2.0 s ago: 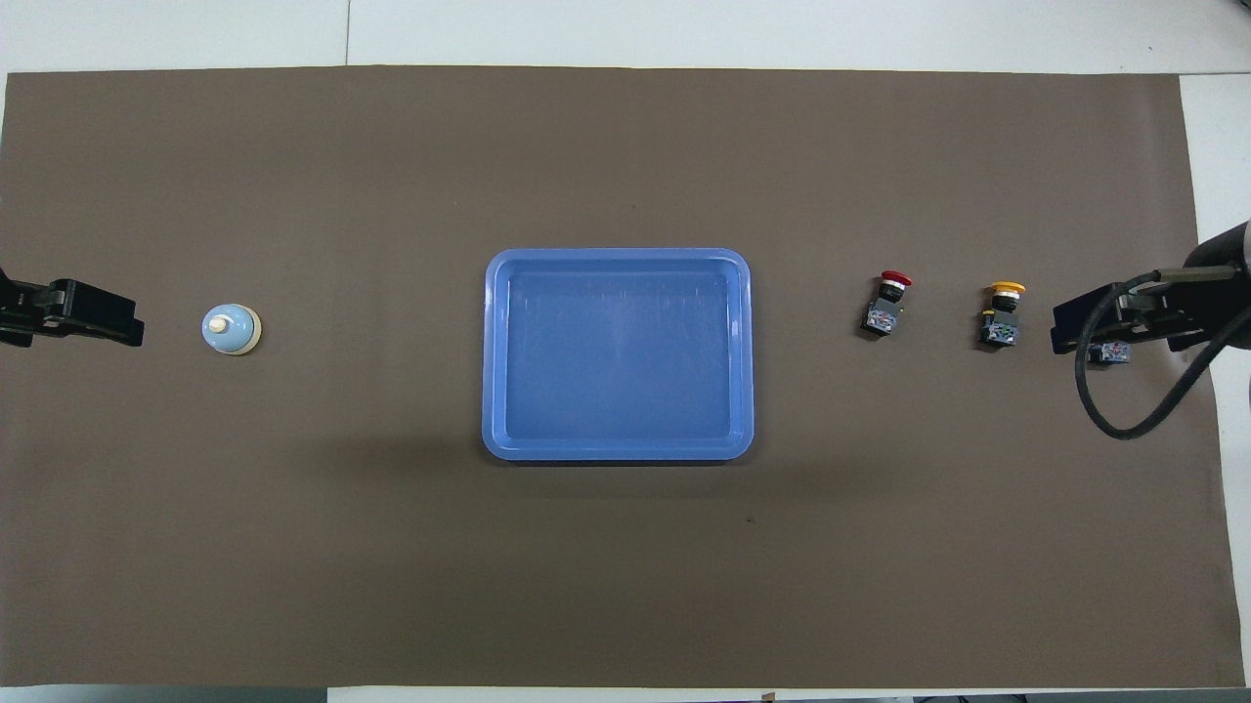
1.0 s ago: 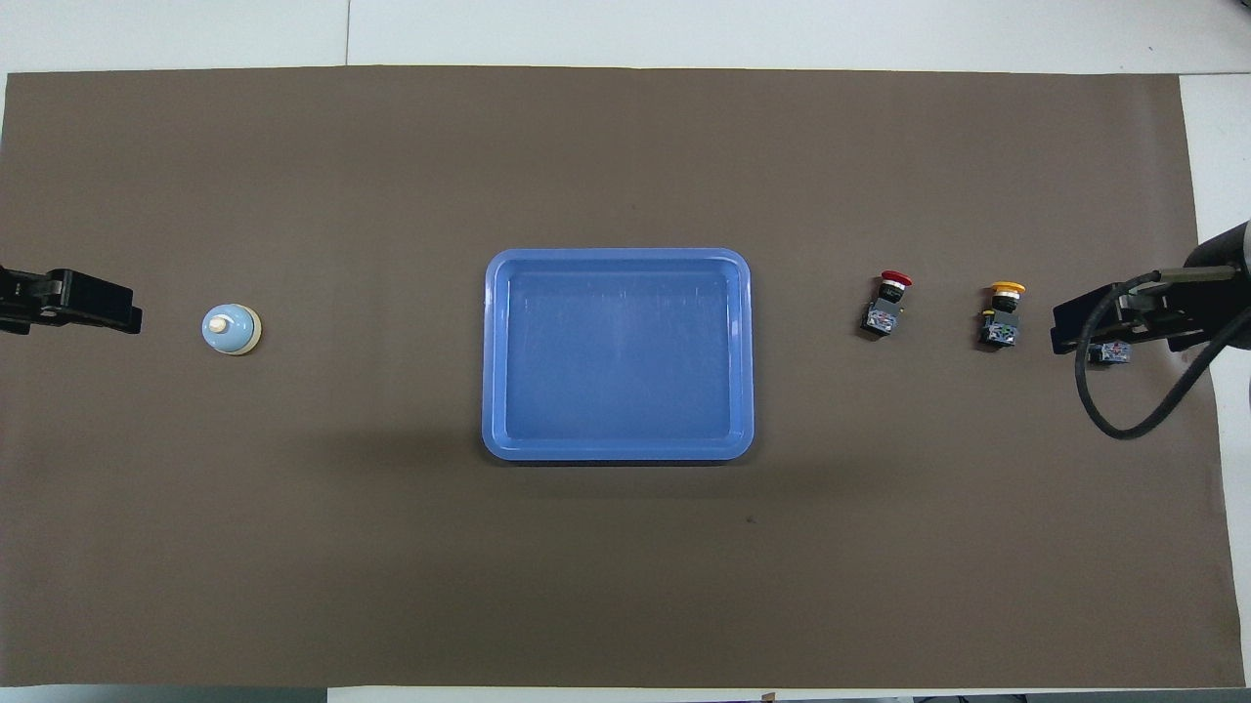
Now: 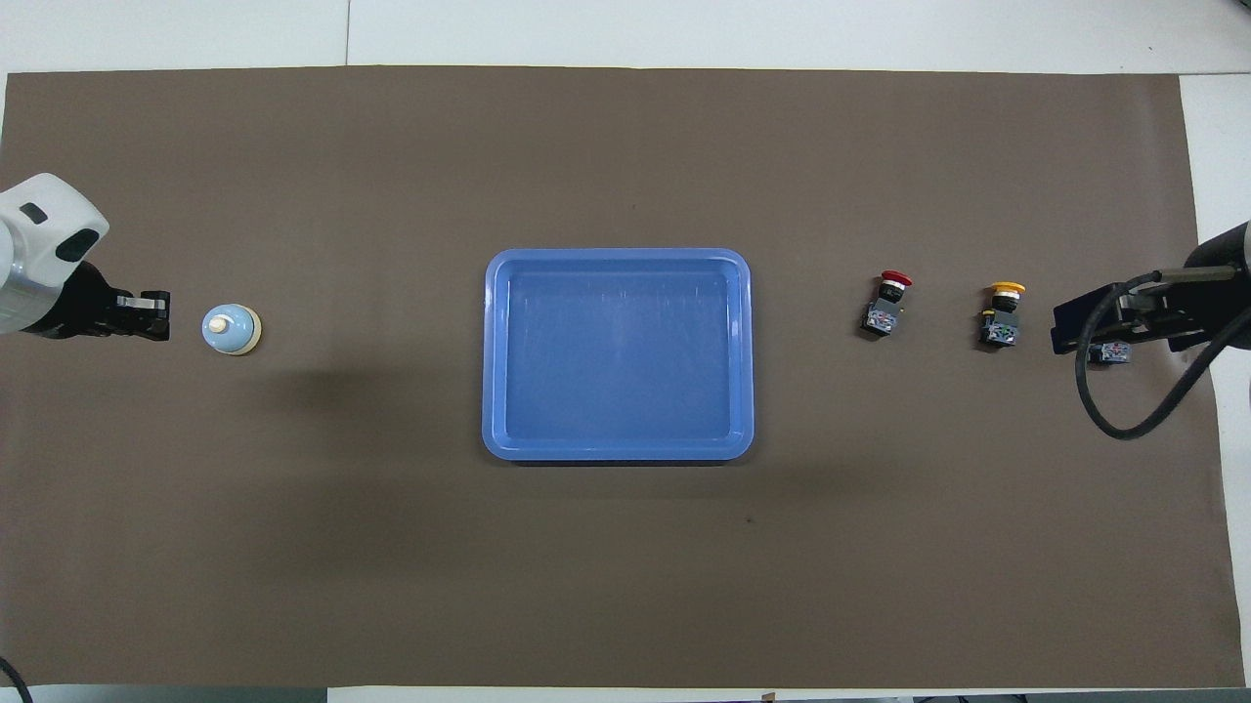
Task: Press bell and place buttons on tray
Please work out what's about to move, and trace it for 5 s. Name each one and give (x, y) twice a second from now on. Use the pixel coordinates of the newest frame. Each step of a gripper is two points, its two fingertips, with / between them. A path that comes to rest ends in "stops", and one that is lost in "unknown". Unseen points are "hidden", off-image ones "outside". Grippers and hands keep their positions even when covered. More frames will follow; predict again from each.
robot's left gripper: (165, 327)/(165, 327) (176, 325)/(175, 325) (205, 329)/(204, 329) (212, 321)/(211, 321) (204, 321)/(203, 321) (175, 311)/(174, 311) (140, 338)/(133, 339) (137, 348)/(124, 350) (135, 353)/(119, 355) (148, 353)/(68, 364) (144, 344)/(37, 357)

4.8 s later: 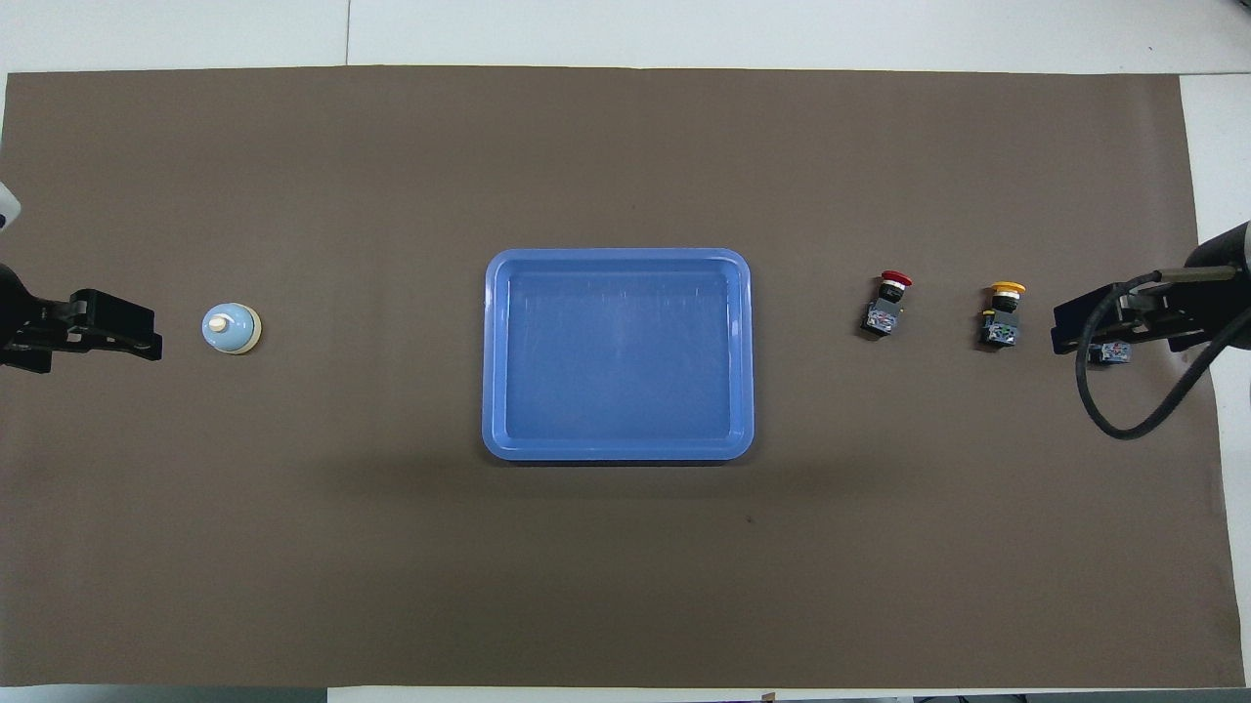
robot's right gripper: (1172, 337)/(1062, 339) (1172, 337)/(1062, 339) (1172, 337)/(1062, 339) (1172, 337)/(1062, 339) (1172, 337)/(1062, 339) (1170, 344)/(1060, 346) (1145, 334)/(1040, 337) (1021, 319)/(939, 305) (921, 330)/(854, 310) (913, 327)/(855, 310) (896, 323)/(868, 314)

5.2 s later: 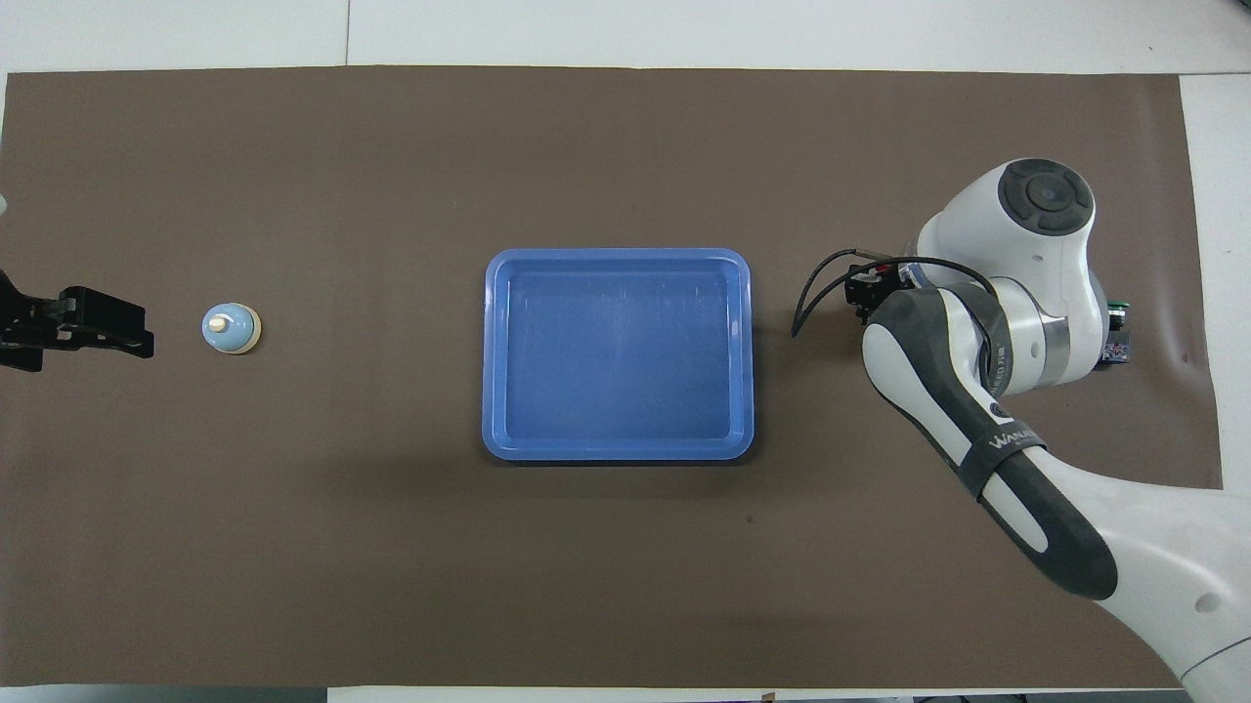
red push button: (880, 291) hidden hidden hidden (696, 361) (696, 361) (696, 361) (696, 361) (696, 361) (696, 361) hidden
robot's right gripper: (892, 318)/(862, 309) (741, 345)/(709, 343) (705, 374)/(674, 374) (713, 374)/(683, 373) (760, 363)/(690, 358) (944, 314)/(868, 297) (1065, 324)/(992, 309) (1039, 322)/(974, 308) (1005, 327)/(975, 321) (890, 298)/(855, 294) (662, 358)/(628, 357)

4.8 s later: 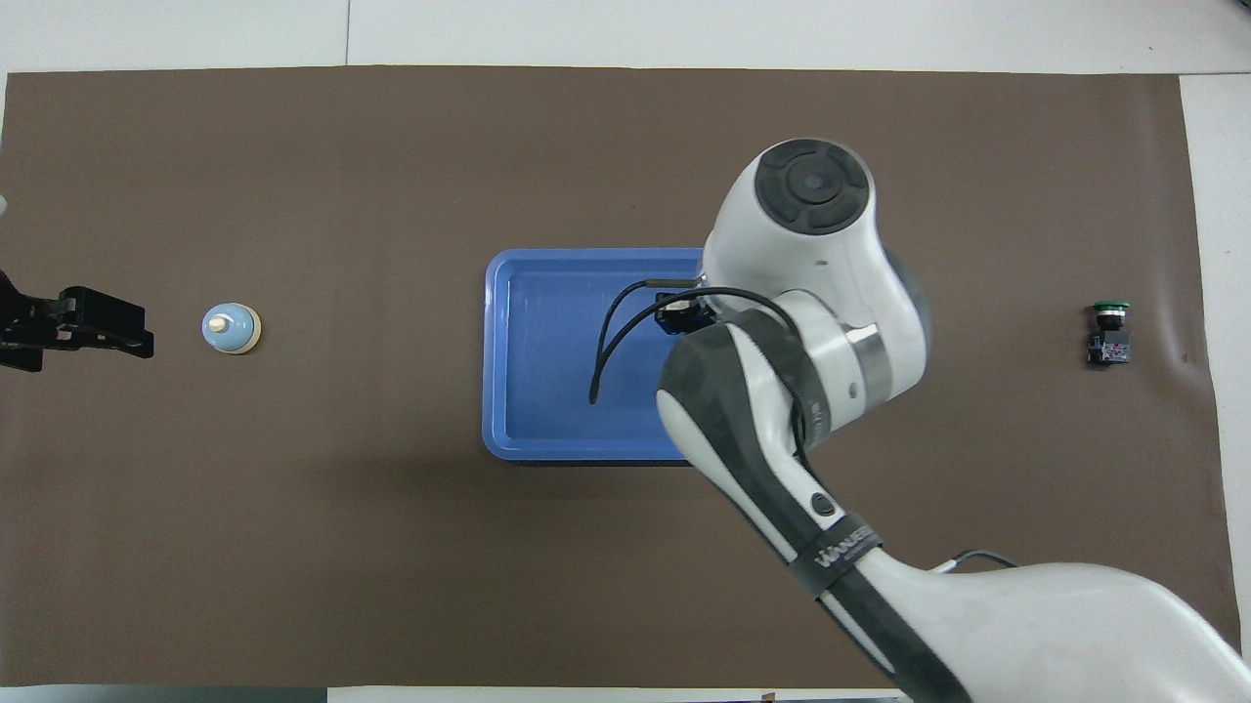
green push button: (1110, 334) (1110, 334) (1110, 334) (1110, 334) (1110, 334) (1110, 334) (1110, 334) (1109, 333) (1080, 317) (958, 285) hidden
robot's right gripper: (731, 334)/(696, 332) (628, 376)/(597, 377) (639, 387)/(608, 387) (733, 358)/(661, 342) (1045, 295)/(964, 281) (1155, 328)/(1078, 319) (1152, 339)/(1079, 333) (1130, 348)/(1092, 347) (1095, 326)/(1062, 327) (835, 336)/(800, 333) (619, 405)/(585, 401)

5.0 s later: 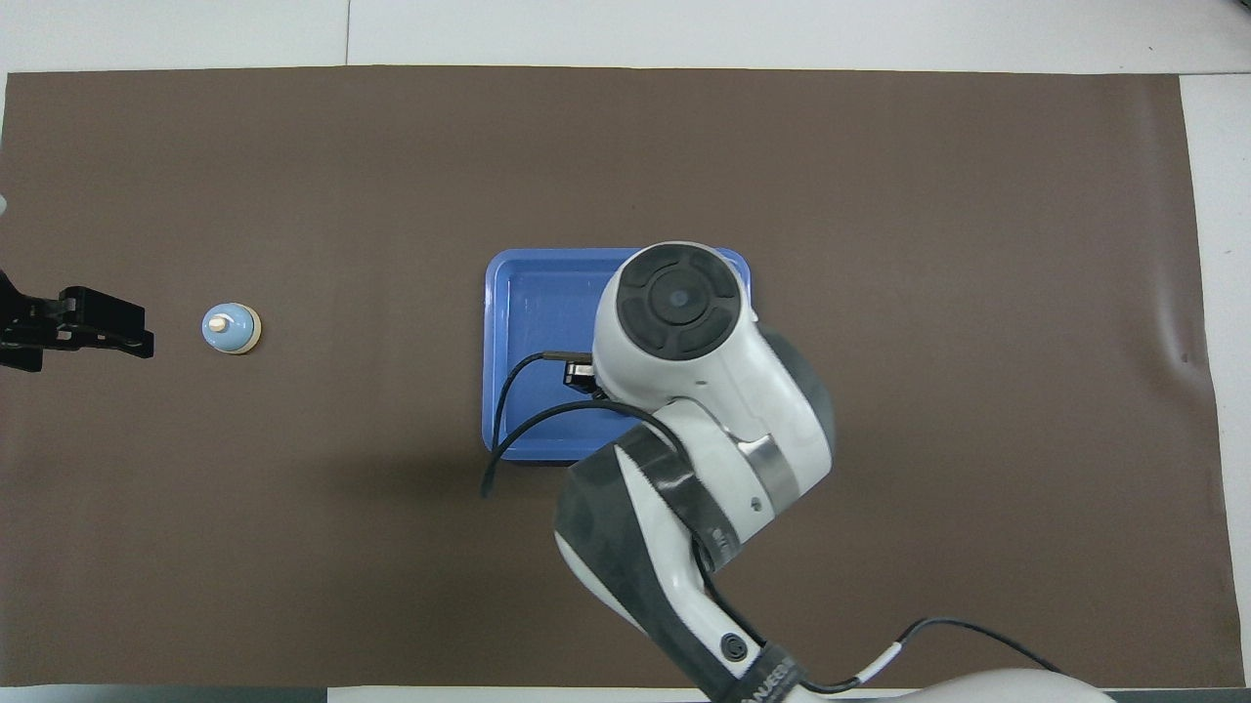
robot's left gripper: (136, 344)/(29, 358) (136, 344)/(29, 358) (136, 344)/(29, 358) (136, 344)/(29, 358) (136, 344)/(29, 358) (136, 344)/(29, 358) (136, 344)/(29, 358) (133, 339)/(34, 352) (68, 330)/(64, 331) (156, 319)/(155, 319) (194, 312)/(193, 312)
robot's right gripper: (633, 400)/(598, 396) (567, 400)/(537, 396) (568, 395)/(538, 391) (619, 381)/(549, 367) (881, 296)/(796, 279) (1078, 310)/(985, 308) (1151, 335)/(1047, 333) (1178, 328)/(1070, 330) stops

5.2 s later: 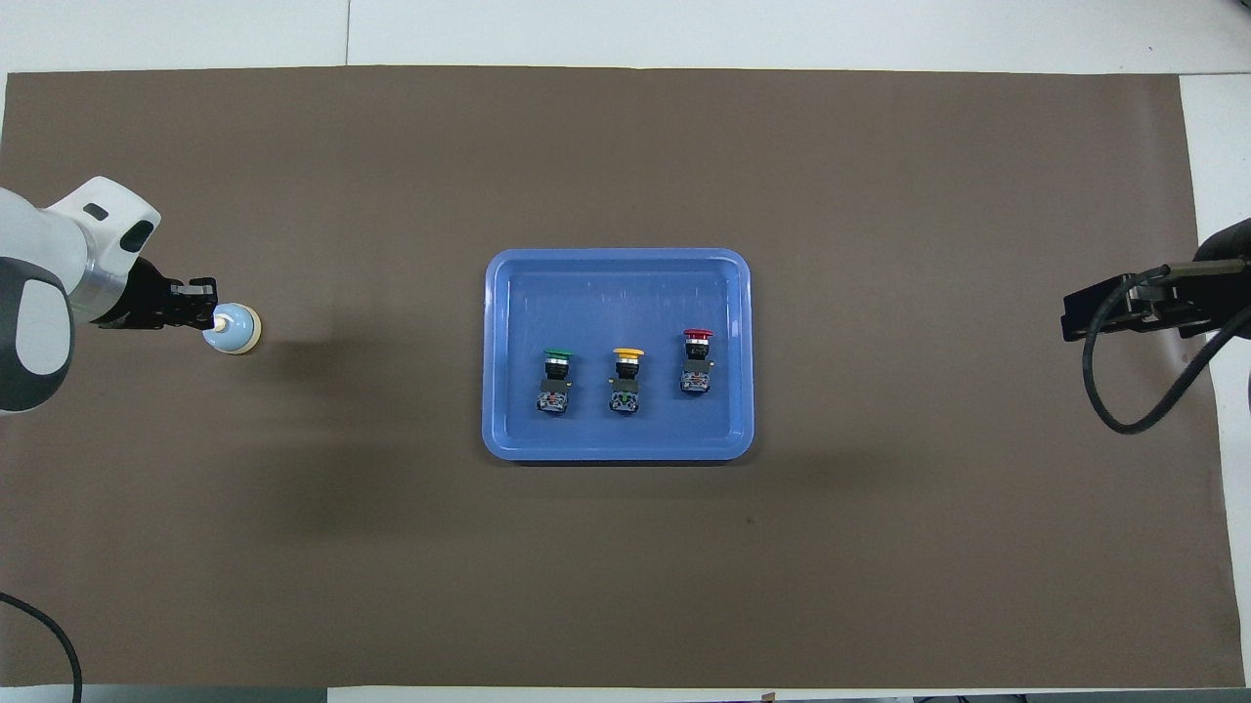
robot's left gripper: (201, 316)/(200, 316) (207, 318)/(206, 318) (213, 319)/(212, 319) (212, 320)/(212, 320) (194, 311)/(193, 311) (154, 304)/(150, 305) (149, 302)/(74, 319) (135, 346)/(35, 372) (133, 350)/(31, 376) (145, 350)/(44, 374) (159, 350)/(57, 372)

